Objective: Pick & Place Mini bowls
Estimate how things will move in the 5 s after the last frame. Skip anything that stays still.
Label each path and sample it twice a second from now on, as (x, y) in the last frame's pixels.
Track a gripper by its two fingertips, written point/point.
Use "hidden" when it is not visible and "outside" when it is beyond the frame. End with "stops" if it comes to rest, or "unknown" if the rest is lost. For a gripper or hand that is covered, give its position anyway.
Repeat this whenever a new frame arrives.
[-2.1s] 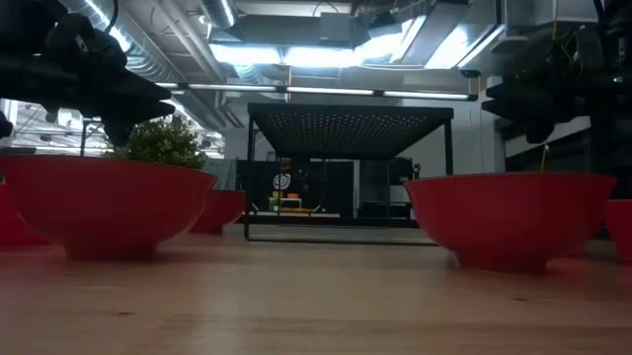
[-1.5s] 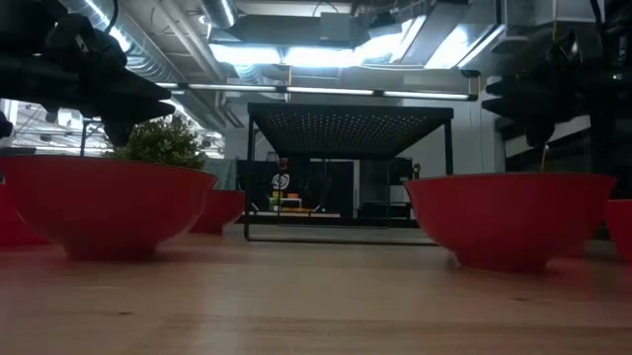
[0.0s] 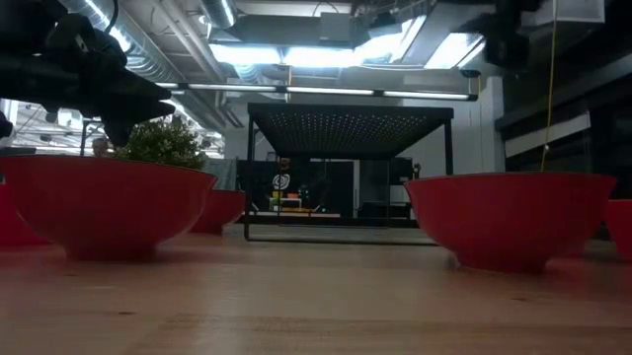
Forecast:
small red mini bowl: (541, 229) (541, 229) (541, 229) (541, 229) (541, 229) (541, 229) (541, 229) (541, 216) (540, 195) (523, 124) (474, 73)
robot's right gripper: outside/(446, 21) outside/(446, 18) (525, 69)/(522, 92) (548, 138)/(529, 142) (553, 181)/(531, 176) (552, 208)/(534, 202) (529, 205)/(529, 204) (545, 193)/(544, 193) (542, 162)/(542, 162) (519, 76)/(519, 76) (468, 38)/(468, 38)

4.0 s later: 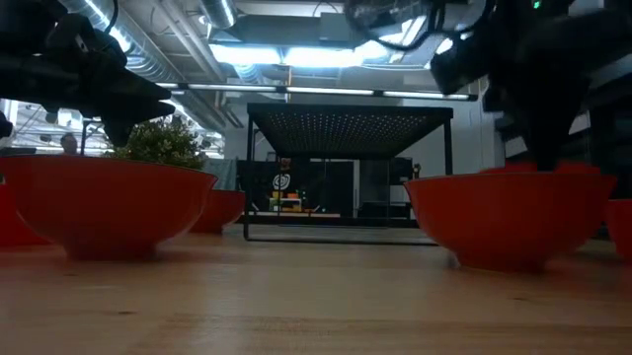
small red mini bowl: (540, 195) (523, 124) (474, 73) (410, 59) (375, 80) (347, 109) hidden hidden hidden hidden hidden
robot's right gripper: (542, 162)/(542, 162) (519, 76)/(519, 76) (468, 38)/(468, 38) (411, 33)/(411, 33) (367, 65)/(367, 65) (352, 95)/(351, 95) (356, 108)/(355, 108) (355, 102)/(352, 102) (337, 29)/(337, 33) outside outside

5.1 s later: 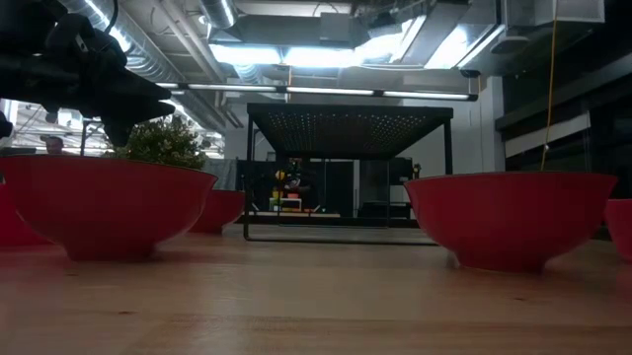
small red mini bowl: (628, 230) (628, 230) (628, 230) (628, 230) (628, 230) (628, 230) (625, 230) (623, 224) (617, 173) (589, 87) (540, 35)
robot's right gripper: outside outside outside outside outside outside outside outside outside (587, 42)/(588, 43) outside

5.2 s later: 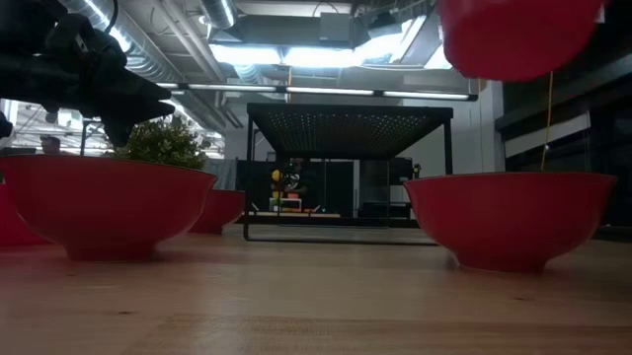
small red mini bowl: (518, 24) (428, 3) (378, 7) (357, 40) (353, 59) (351, 78) (348, 98) (345, 112) (346, 116) (348, 115) (352, 116)
robot's right gripper: outside outside outside (355, 20)/(355, 20) (348, 44)/(348, 44) (344, 51)/(344, 51) (347, 83)/(347, 83) (342, 93)/(343, 93) stops

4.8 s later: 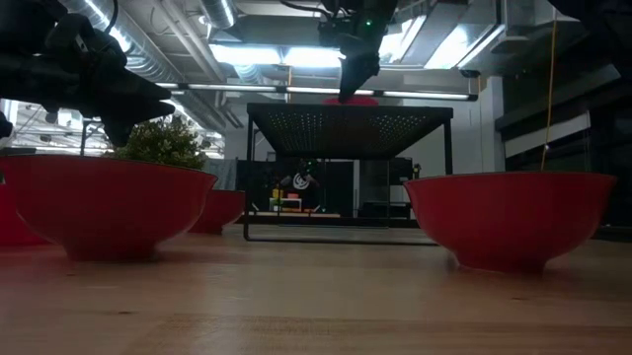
robot's right gripper: (343, 93)/(344, 93) (346, 96)/(347, 96) (350, 106)/(350, 106) (342, 102)/(343, 104) (335, 88)/(336, 89) (331, 44)/(333, 48) (332, 2)/(333, 6) outside outside outside outside

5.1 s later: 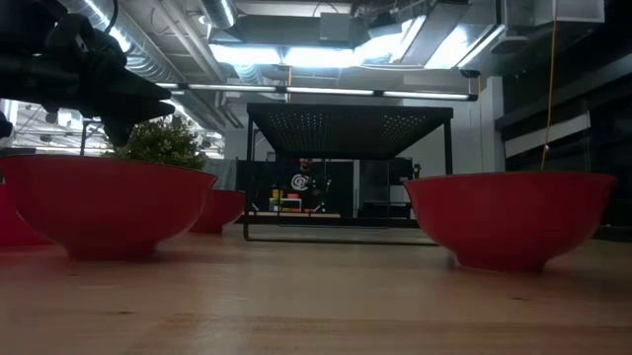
small red mini bowl: hidden hidden hidden hidden hidden hidden (629, 67) (567, 56) (447, 40) (357, 41) (338, 63)
robot's right gripper: outside outside outside outside outside outside outside outside outside (353, 15)/(353, 15) (349, 45)/(349, 46)

